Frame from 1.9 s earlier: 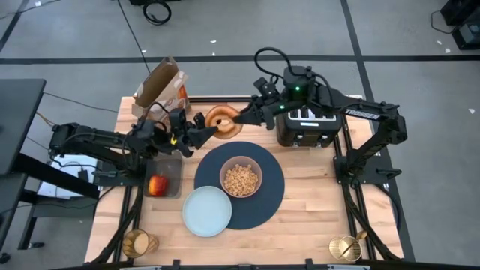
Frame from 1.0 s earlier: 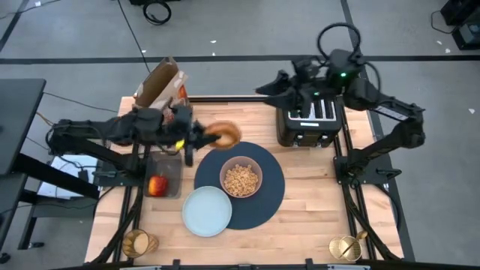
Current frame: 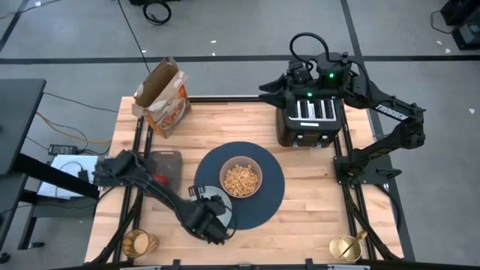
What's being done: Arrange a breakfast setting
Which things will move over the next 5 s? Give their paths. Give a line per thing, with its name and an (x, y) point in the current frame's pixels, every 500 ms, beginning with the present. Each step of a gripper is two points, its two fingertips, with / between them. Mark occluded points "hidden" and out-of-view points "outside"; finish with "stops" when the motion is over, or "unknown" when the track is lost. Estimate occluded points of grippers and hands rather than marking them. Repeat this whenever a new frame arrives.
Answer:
robot's left gripper: (206, 206)/(206, 208) (205, 206)/(206, 208) (205, 206)/(206, 210) (207, 215)/(209, 226) (200, 204)/(204, 217) (163, 176)/(175, 188) (149, 186)/(165, 190) (148, 187)/(164, 189) (154, 185)/(170, 187) stops
robot's right gripper: (258, 97)/(259, 88) (258, 98)/(259, 90) (258, 100)/(259, 92) (258, 100)/(259, 92) (258, 102)/(259, 93) (260, 118)/(260, 109) stops

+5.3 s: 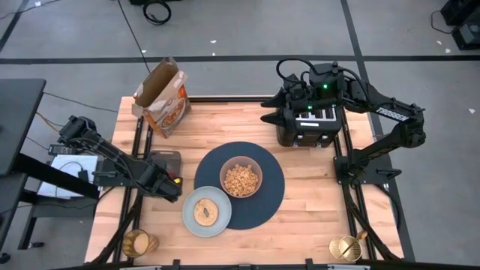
red apple: (164, 180) hidden hidden hidden hidden (172, 170) (179, 167) (194, 145) (205, 138) (215, 131) (217, 130)
robot's left gripper: (151, 185)/(171, 186) (158, 187)/(177, 187) (161, 185)/(179, 184) (161, 177)/(179, 178) (163, 177)/(181, 177) (163, 174)/(178, 176) (174, 165)/(186, 177) (196, 138)/(207, 154) (213, 125)/(227, 140) (219, 121)/(232, 136) (220, 121)/(233, 136)
robot's right gripper: (260, 119)/(261, 106) (260, 120)/(261, 107) (261, 121)/(262, 108) (261, 121)/(262, 108) (261, 122)/(262, 109) (261, 122)/(262, 109) (258, 118)/(259, 103) (225, 141)/(226, 129) (218, 127)/(221, 114) (217, 122)/(219, 114) (218, 124)/(219, 117)

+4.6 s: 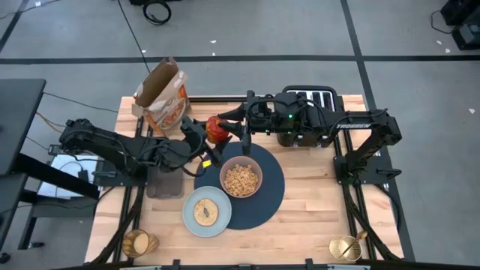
red apple: (217, 130) (217, 130) (218, 129) (219, 128) (216, 126) (221, 119) (212, 126) (198, 141) (201, 151) (210, 149) (216, 150)
robot's left gripper: (219, 121)/(232, 136) (220, 120)/(233, 136) (221, 119)/(234, 135) (221, 118)/(234, 134) (217, 119)/(229, 135) (213, 113)/(224, 130) (180, 121)/(190, 137) (174, 126)/(180, 142) (173, 122)/(177, 135) (166, 114)/(169, 129) (166, 114)/(169, 129)
robot's right gripper: (217, 123)/(218, 116) (218, 124)/(219, 117) (218, 124)/(219, 119) (220, 121)/(220, 120) (220, 115)/(220, 115) (221, 108)/(221, 108) (211, 117)/(211, 117) (195, 134)/(195, 133) (199, 141)/(199, 141) (205, 145)/(205, 145) (212, 145)/(212, 145)

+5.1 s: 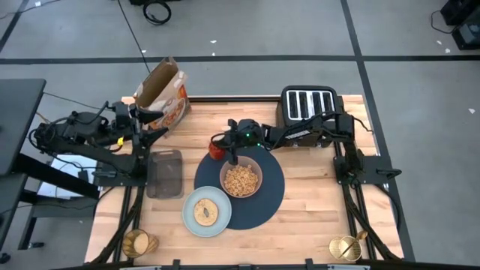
amber cup: (139, 243) (139, 243) (139, 243) (139, 243) (139, 243) hidden (139, 243) hidden (168, 220) (190, 192) (209, 170)
robot's left gripper: (166, 114)/(169, 129) (166, 113)/(169, 128) (166, 114)/(169, 127) (165, 112)/(169, 126) (189, 155)/(186, 173) (153, 235)/(161, 250) (134, 251)/(147, 263) (144, 244)/(147, 249) (141, 243)/(141, 243) (189, 194)/(189, 195) (200, 182)/(200, 183)
robot's right gripper: (213, 145)/(213, 145) (212, 146)/(212, 146) (212, 148)/(212, 144) (211, 144)/(212, 134) (223, 144)/(225, 128) (234, 160)/(235, 142) (234, 197)/(235, 178) (238, 208)/(237, 190) (234, 199)/(234, 181) (226, 196)/(224, 173) (239, 185)/(228, 163)

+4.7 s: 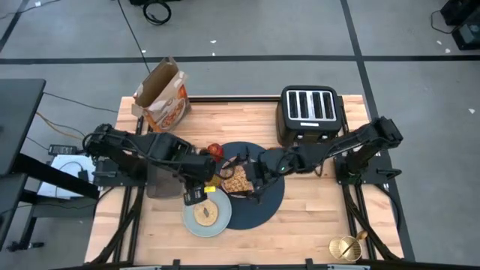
amber cup: (205, 173) (212, 169) (216, 166) (213, 166) (210, 166) (208, 165) (209, 159) (210, 150) (210, 147) (212, 145) (215, 144)
robot's left gripper: (199, 184)/(200, 185) (202, 178)/(201, 178) (210, 169)/(209, 169) (202, 173)/(201, 173) (199, 175)/(199, 175) (196, 174)/(195, 174) (197, 166)/(196, 167) (196, 160)/(195, 161) (196, 156)/(195, 157) (199, 152)/(199, 152) (202, 151)/(202, 152)
robot's right gripper: (227, 193)/(222, 170) (248, 184)/(233, 165) (250, 169)/(239, 152) (235, 167)/(225, 145) (224, 167)/(215, 145) (224, 166)/(216, 143) (222, 165)/(216, 142) (209, 163)/(206, 140) (207, 163)/(205, 141) (210, 162)/(206, 140) (206, 162)/(203, 143)

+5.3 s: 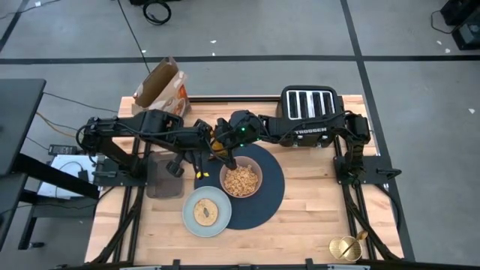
amber cup: (215, 145) (214, 141) (217, 129) (237, 123) (263, 127) (259, 128) (256, 130) (263, 139) stops
robot's left gripper: (203, 153)/(202, 154) (199, 152)/(195, 163) (170, 125)/(170, 139) (196, 126)/(196, 139) (244, 129)/(247, 140) (254, 131)/(256, 141) (229, 144)/(230, 154) (222, 148)/(224, 159) (222, 150)/(223, 160) (220, 158)/(221, 168) (220, 164)/(221, 175)
robot's right gripper: (206, 162)/(203, 143) (205, 158)/(203, 140) (215, 148)/(213, 130) (236, 141)/(232, 124) (256, 143)/(256, 126) (252, 138)/(255, 121) (243, 138)/(249, 123) (253, 147)/(260, 133) (254, 150)/(263, 137) (252, 148)/(261, 136) (251, 147)/(260, 135)

